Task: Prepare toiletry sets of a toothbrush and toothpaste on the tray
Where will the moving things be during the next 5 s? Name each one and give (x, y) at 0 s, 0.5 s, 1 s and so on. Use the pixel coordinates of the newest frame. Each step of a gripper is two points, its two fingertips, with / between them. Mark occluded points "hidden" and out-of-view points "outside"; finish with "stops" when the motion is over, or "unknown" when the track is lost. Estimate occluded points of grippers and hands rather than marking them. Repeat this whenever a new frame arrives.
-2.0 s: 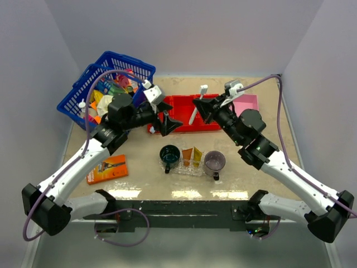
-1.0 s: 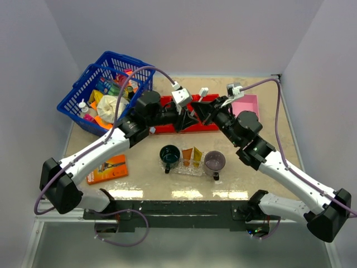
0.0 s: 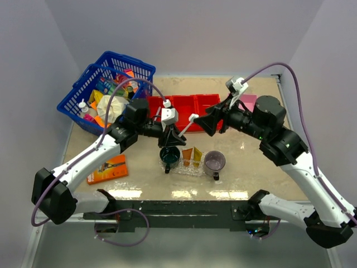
white toothbrush: (186, 128) (186, 130) (185, 131) (185, 132) (192, 133) (199, 145) (200, 153) (201, 157) (202, 157) (202, 148) (203, 145)
robot's left gripper: (186, 140)/(186, 143) (186, 143)/(186, 146) (186, 144)/(186, 147) (187, 140)/(187, 148) (180, 123)/(182, 142) (160, 104)/(171, 119) (155, 102)/(168, 115) (154, 103)/(167, 115) (155, 104)/(168, 117) (185, 122)/(192, 139) (200, 132)/(207, 151)
robot's right gripper: (194, 119)/(204, 110) (189, 127)/(195, 120) (190, 123)/(192, 121) (190, 124)/(191, 121) (197, 126)/(199, 124) (204, 137)/(206, 135) (205, 144)/(207, 142) (204, 148)/(207, 147) (202, 153)/(204, 151) (207, 141)/(209, 139) (208, 137)/(211, 136)

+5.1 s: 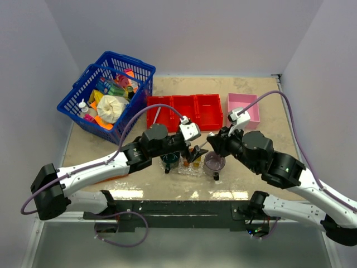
white toothbrush: (203, 145) (203, 144) (196, 149) (190, 154) hidden hidden hidden hidden hidden hidden hidden
robot's left gripper: (200, 132)/(208, 150) (207, 141)/(208, 143) (197, 132)/(205, 153) (145, 103)/(161, 115) (138, 106)/(156, 115) stops
robot's right gripper: (208, 137)/(211, 136) (208, 137)/(211, 136) (208, 136)/(211, 134) (191, 147)/(193, 144) (180, 155)/(181, 152) (176, 158)/(177, 155) (175, 163)/(176, 160) (175, 164)/(175, 161) (176, 164)/(177, 161) (176, 163)/(177, 160) (175, 167)/(178, 157)

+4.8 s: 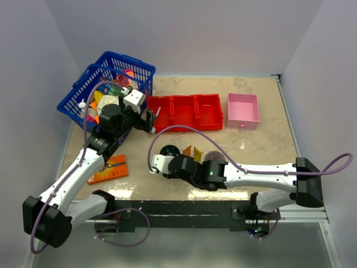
light blue toothbrush: (156, 120) (156, 120) (156, 120) (156, 120) (156, 120) (158, 120) (160, 120) (160, 112) (161, 115) (162, 118) (163, 120)
robot's left gripper: (139, 107)/(157, 116) (140, 107)/(157, 117) (142, 108)/(159, 118) (148, 124)/(162, 130) (147, 131)/(159, 133) (150, 131)/(158, 132) (154, 131)/(157, 132) (152, 124)/(155, 125) (146, 126)/(149, 128) (147, 134)/(149, 136) (146, 136)/(148, 137)
robot's right gripper: (176, 166)/(178, 158) (175, 169)/(179, 156) (174, 160)/(182, 144) (189, 126)/(200, 118) (192, 128)/(203, 119) (192, 130)/(203, 121) (189, 133)/(200, 124) (183, 133)/(193, 123) (156, 142)/(162, 129) (157, 138)/(161, 125) (155, 133)/(157, 123)

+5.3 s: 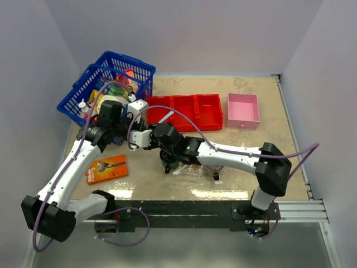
light blue toothbrush: (162, 120) (161, 121) (160, 127) (162, 129) hidden (180, 125) (180, 131) (180, 136) (180, 138) (180, 138) (178, 140)
robot's left gripper: (145, 136)/(148, 138) (145, 136)/(147, 138) (143, 131)/(149, 134) (135, 118)/(150, 126) (136, 111)/(152, 120) (175, 117)/(181, 134) (184, 136)/(183, 142) (184, 142)/(184, 144) (184, 141)/(184, 143) (183, 143)/(183, 145) (183, 144)/(183, 146)
robot's right gripper: (154, 132)/(154, 123) (151, 129)/(151, 125) (152, 128)/(152, 128) (160, 128)/(160, 128) (181, 114)/(181, 113) (179, 122)/(179, 122) (179, 131)/(179, 131) (179, 132)/(179, 132) (183, 143)/(193, 127) (178, 130)/(190, 116) (178, 132)/(185, 122)

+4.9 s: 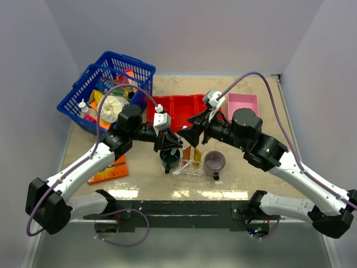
light blue toothbrush: (178, 140) (178, 140) (179, 141) (187, 139) (197, 144) (202, 155) (198, 161) (197, 160) (199, 159) stops
robot's left gripper: (183, 144)/(183, 146) (183, 144)/(183, 146) (183, 144)/(183, 146) (184, 137)/(184, 152) (171, 119)/(176, 134) (158, 111)/(168, 121) (155, 111)/(165, 120) (154, 112)/(164, 121) stops
robot's right gripper: (178, 131)/(187, 120) (177, 134)/(182, 126) (178, 131)/(180, 128) (185, 131)/(187, 127) (197, 137)/(200, 133) (201, 149)/(204, 145) (196, 157)/(199, 153) (195, 154)/(198, 150) (197, 154)/(200, 150) stops

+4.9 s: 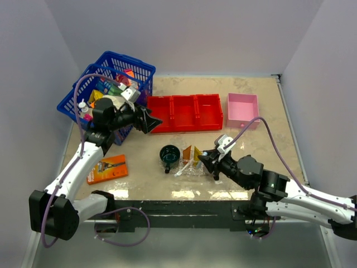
light blue toothbrush: (201, 161) (200, 161) (200, 162) (200, 163) (199, 163) (200, 162) (201, 167) stops
robot's left gripper: (152, 111)/(162, 121) (152, 112)/(162, 121) (151, 112)/(161, 121) (151, 115)/(160, 123) (151, 115)/(160, 124) (152, 115)/(161, 124) (152, 115)/(161, 124) (152, 115)/(161, 124) (152, 115)/(161, 124) (145, 111)/(156, 120) (119, 105)/(137, 109)
robot's right gripper: (199, 155)/(202, 152) (198, 155)/(201, 152) (198, 156)/(201, 153) (197, 159)/(201, 156) (197, 160)/(200, 157) (198, 157)/(202, 154) (198, 158)/(204, 154) (198, 160)/(206, 155) (196, 160)/(209, 152) (198, 139)/(216, 133) (225, 113)/(243, 113)

